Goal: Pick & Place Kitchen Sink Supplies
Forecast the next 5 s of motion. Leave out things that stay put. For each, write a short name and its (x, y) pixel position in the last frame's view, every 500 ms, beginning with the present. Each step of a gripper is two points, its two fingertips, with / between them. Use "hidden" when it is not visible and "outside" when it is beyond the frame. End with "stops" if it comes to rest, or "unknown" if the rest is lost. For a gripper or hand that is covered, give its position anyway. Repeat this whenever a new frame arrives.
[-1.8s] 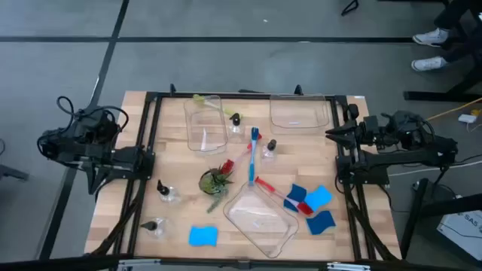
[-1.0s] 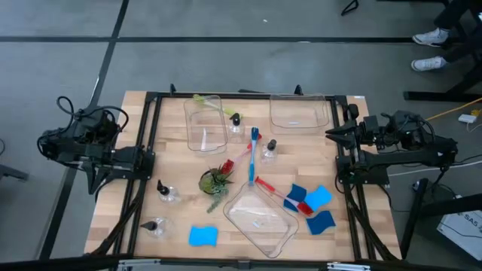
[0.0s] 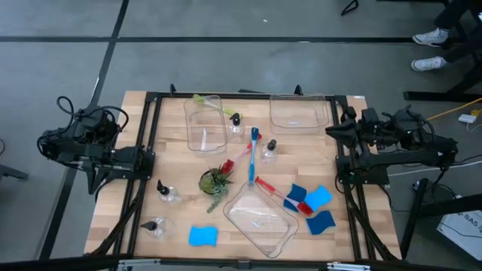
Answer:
robot's right gripper: (321, 130)/(320, 128) (304, 168)/(302, 166) (289, 193)/(287, 191) (283, 207)/(281, 203) (271, 213)/(269, 210) (277, 186)/(277, 183) (293, 193)/(297, 183) (299, 204)/(302, 194) (291, 204)/(292, 194) (288, 204)/(289, 194) (288, 202)/(288, 197)

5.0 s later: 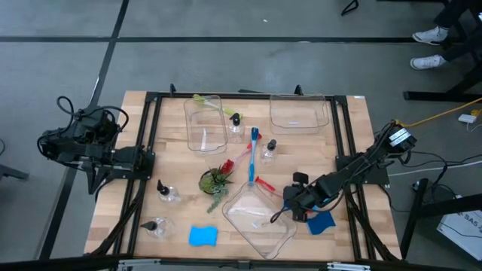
red dish brush: (285, 197) (286, 193) (287, 188) (289, 183) (298, 160) (306, 115) (306, 94) (300, 95) (297, 97) (296, 101) (299, 102)
robot's right gripper: (288, 202)/(288, 197) (291, 198)/(291, 195) (292, 192)/(292, 189) (294, 189)/(293, 186) (303, 170)/(302, 167) (308, 116)/(309, 113) (312, 90)/(315, 88) (304, 99)/(306, 97) (303, 101)/(305, 99) (295, 105)/(298, 104) (300, 105)/(303, 103)

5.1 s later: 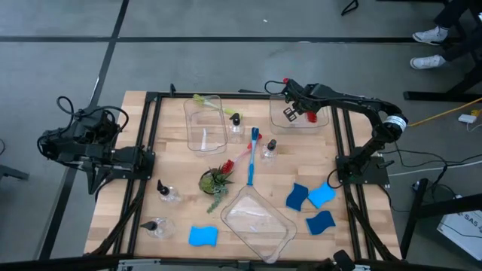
red dish brush: (300, 102) (299, 105) (299, 109) (298, 112) stops
robot's right gripper: (301, 105)/(304, 103) (299, 110)/(302, 108) (298, 112)/(300, 110) (291, 112)/(293, 109) (293, 105)/(296, 103) (286, 123)/(288, 120) (278, 149)/(279, 146) (264, 187)/(264, 183) (270, 207)/(269, 203) (274, 218)/(274, 214) (271, 222)/(271, 212)

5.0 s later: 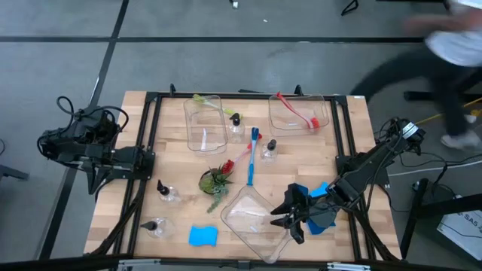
dark blue sponge: (297, 197) (297, 197) (297, 197) (297, 197) (297, 197) (297, 197) (296, 197) (293, 194) (280, 193) (275, 204) (268, 209)
robot's right gripper: (271, 222)/(271, 212) (275, 225)/(275, 216) (293, 218)/(295, 210) (297, 207)/(300, 200) (296, 209)/(299, 203) (295, 211)/(297, 204) (296, 206)/(296, 206) (294, 202)/(294, 202) (284, 201)/(284, 201) (282, 213)/(282, 212) (272, 218)/(272, 218)

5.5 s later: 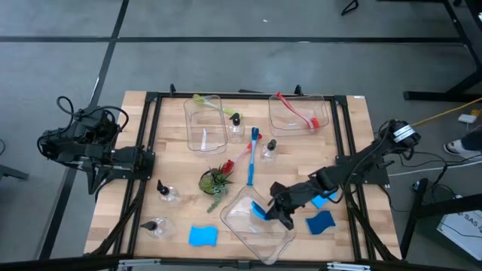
dark blue sponge: (261, 211) (258, 209) (255, 207) (252, 207) (252, 212) (255, 221) stops
robot's right gripper: (264, 218)/(264, 217) (258, 216)/(258, 216) (257, 213)/(257, 212) (255, 211)/(255, 209) (253, 207)/(254, 201) (249, 200)/(249, 194) (263, 222)/(261, 213) (281, 220)/(279, 209) (300, 237)/(298, 226) (310, 238)/(309, 228) (311, 238)/(310, 228)

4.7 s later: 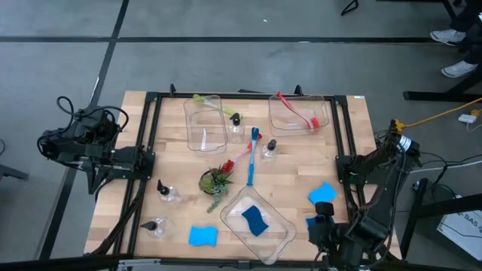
dark blue sponge: (321, 222) (321, 222) (321, 222) (320, 222) (319, 222) (313, 221) (305, 219) (292, 212) (273, 211) (263, 215) (260, 217)
robot's right gripper: (309, 240)/(308, 230) (319, 237)/(318, 228) (321, 237)/(319, 228) (318, 230)/(317, 224) (313, 229)/(313, 229) (313, 233)/(313, 233) (314, 224)/(314, 224) (297, 210)/(297, 210) (275, 212)/(275, 212) (263, 219)/(263, 218) (259, 216)/(259, 216)

